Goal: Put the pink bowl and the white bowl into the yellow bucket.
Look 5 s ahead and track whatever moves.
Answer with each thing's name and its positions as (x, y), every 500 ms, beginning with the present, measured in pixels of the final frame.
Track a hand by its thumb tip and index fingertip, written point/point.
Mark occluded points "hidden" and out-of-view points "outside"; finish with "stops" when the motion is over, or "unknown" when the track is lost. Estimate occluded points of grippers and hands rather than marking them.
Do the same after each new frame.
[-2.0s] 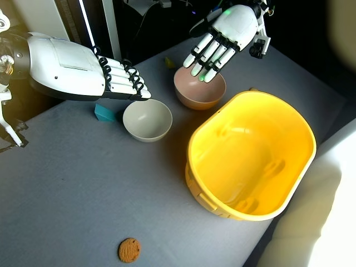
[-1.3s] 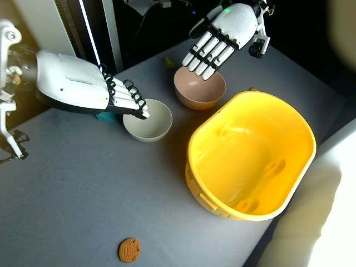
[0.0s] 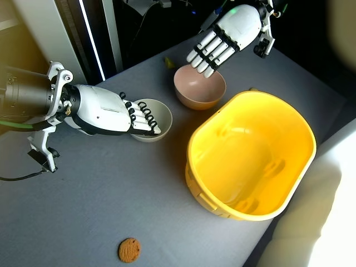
white bowl: (147, 121) (147, 121) (149, 120) (148, 121) (148, 121) (147, 121) (143, 123) (141, 122) (147, 113) (153, 105) (161, 99)
pink bowl: (200, 87) (200, 87) (200, 87) (200, 87) (200, 87) (200, 87) (200, 86) (200, 84) (199, 83) (198, 82) (199, 80)
left robot hand: (121, 117)/(151, 118) (124, 117)/(153, 118) (127, 118)/(157, 121) (126, 118)/(155, 122) (125, 118)/(152, 123) (126, 119)/(151, 122) (126, 119)/(143, 123) (128, 117)/(139, 120) (134, 109)/(145, 110) (139, 101)/(151, 101) (146, 95)/(158, 94)
right robot hand: (200, 32)/(189, 60) (203, 48)/(189, 71) (207, 63)/(188, 80) (205, 67)/(185, 85) (205, 68)/(185, 87) (206, 69)/(187, 88) (206, 70)/(191, 87) (206, 69)/(194, 79) (208, 65)/(196, 73) (209, 61)/(198, 67) (212, 57)/(201, 61)

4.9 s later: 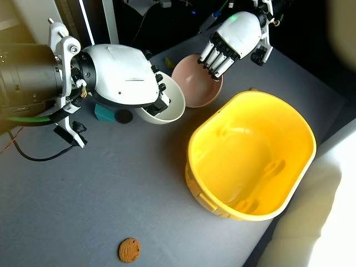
white bowl: (159, 98) (171, 101) (182, 100) (194, 98) (216, 111) (227, 143) (226, 150) (224, 150) (223, 148) (226, 182) (228, 184)
pink bowl: (197, 81) (206, 76) (217, 69) (228, 63) (239, 66) (258, 92) (267, 104) (274, 112) (275, 116) (250, 137) (253, 139)
left robot hand: (144, 94)/(156, 93) (155, 97)/(167, 96) (165, 98)/(178, 95) (174, 98)/(188, 94) (190, 112)/(206, 106) (198, 138)/(216, 136) (199, 143)/(217, 143) (198, 143)/(215, 143) (197, 142)/(216, 142) (205, 119)/(243, 126) (186, 97)/(227, 97)
right robot hand: (210, 58)/(199, 62) (221, 51)/(210, 55) (234, 45)/(223, 49) (247, 38)/(237, 42) (256, 39)/(245, 43) (271, 61)/(260, 66) (279, 71)/(268, 77) (284, 77)/(273, 84) (285, 80)/(275, 88) (259, 67)/(271, 95) (220, 29)/(220, 69)

